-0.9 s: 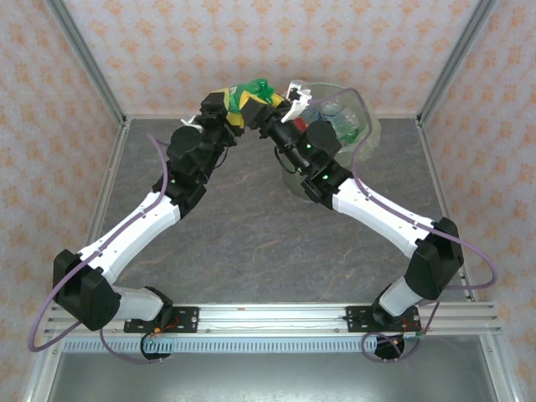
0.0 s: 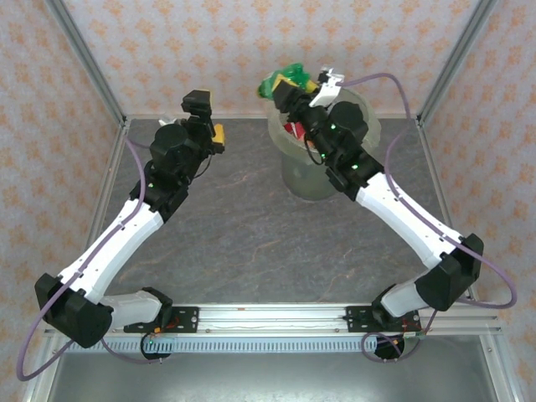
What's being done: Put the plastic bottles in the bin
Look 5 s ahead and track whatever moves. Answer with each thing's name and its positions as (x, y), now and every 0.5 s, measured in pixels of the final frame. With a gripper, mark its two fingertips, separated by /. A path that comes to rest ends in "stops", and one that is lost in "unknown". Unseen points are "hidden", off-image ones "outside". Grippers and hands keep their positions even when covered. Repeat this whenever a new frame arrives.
green plastic bottle: (282, 82) (347, 78) (369, 88) (360, 98) (358, 98) (353, 111) (349, 109) (346, 112) (347, 121) (347, 124) hidden
bottle with red and gold label: (299, 132) (300, 132) (299, 132) (296, 128) (295, 126) stops
large clear bottle with blue label: hidden (336, 129) (333, 130) (329, 133) (329, 135) (329, 135) (329, 135) (328, 135) (324, 133) (323, 134) (320, 136)
robot's left gripper: (219, 124)/(209, 93) (207, 135)/(212, 106) (195, 143)/(202, 114) (189, 136)/(202, 110) (183, 136)/(199, 112) (187, 137)/(204, 113) (184, 135)/(201, 111) (181, 134)/(198, 109) (176, 134)/(192, 109) stops
robot's right gripper: (279, 78)/(294, 79) (346, 73)/(363, 78) (366, 80)/(383, 86) (353, 88)/(369, 93) (360, 79)/(377, 85) (344, 95)/(368, 101) (350, 77)/(370, 82) (339, 76)/(349, 79) (335, 98)/(346, 101) (309, 90)/(327, 92) (287, 101)/(307, 99)

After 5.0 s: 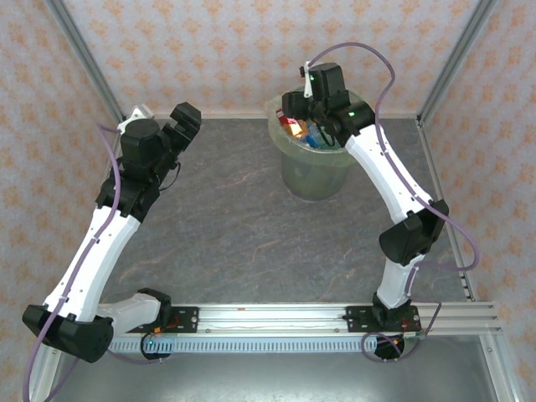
bottle with red and gold label: (292, 125) (305, 135) (305, 133) (300, 128) (302, 129) (304, 131) stops
large clear bottle with blue label: (320, 136) hidden hidden hidden hidden hidden (329, 121) stops
robot's left gripper: (174, 135)/(191, 109) (173, 137)/(189, 112) (167, 140)/(187, 116) (161, 142)/(184, 119) (161, 143)/(185, 120) (161, 142)/(186, 120) (159, 141)/(184, 119) (133, 157)/(162, 139) (127, 201)/(155, 186) (134, 203)/(162, 190) (148, 191)/(177, 184)
robot's right gripper: (288, 101)/(307, 100) (296, 113)/(315, 111) (305, 98)/(329, 98) (311, 128)/(332, 128) (315, 128)/(336, 128) (313, 112)/(336, 112) (311, 121)/(335, 120) (360, 124)/(396, 132) (391, 181)/(420, 197) (381, 187)/(409, 201) (372, 184)/(399, 195)

